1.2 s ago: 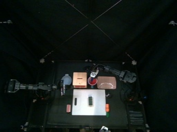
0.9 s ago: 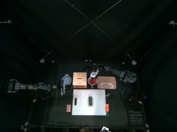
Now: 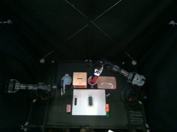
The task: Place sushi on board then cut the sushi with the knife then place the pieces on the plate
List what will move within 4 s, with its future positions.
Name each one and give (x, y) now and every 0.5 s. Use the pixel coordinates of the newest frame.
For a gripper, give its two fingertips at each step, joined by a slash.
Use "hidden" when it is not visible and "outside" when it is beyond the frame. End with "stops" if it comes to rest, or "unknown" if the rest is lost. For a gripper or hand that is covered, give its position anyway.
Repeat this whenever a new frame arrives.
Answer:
red plastic knife: (95, 79) (98, 76) (98, 82) (97, 88) (95, 91) (93, 93) (93, 94) stops
robot's left gripper: (72, 87)/(72, 87) (72, 86)/(72, 86) (73, 85)/(73, 86) (73, 87)/(73, 87) (75, 88)/(74, 94) (80, 90)/(80, 96) (85, 92)/(84, 98) stops
robot's right gripper: (98, 75)/(98, 75) (101, 74)/(101, 74) (102, 81)/(102, 80) (103, 89)/(103, 88) (102, 92)/(102, 91) (100, 94)/(100, 93) (99, 96)/(99, 95) stops

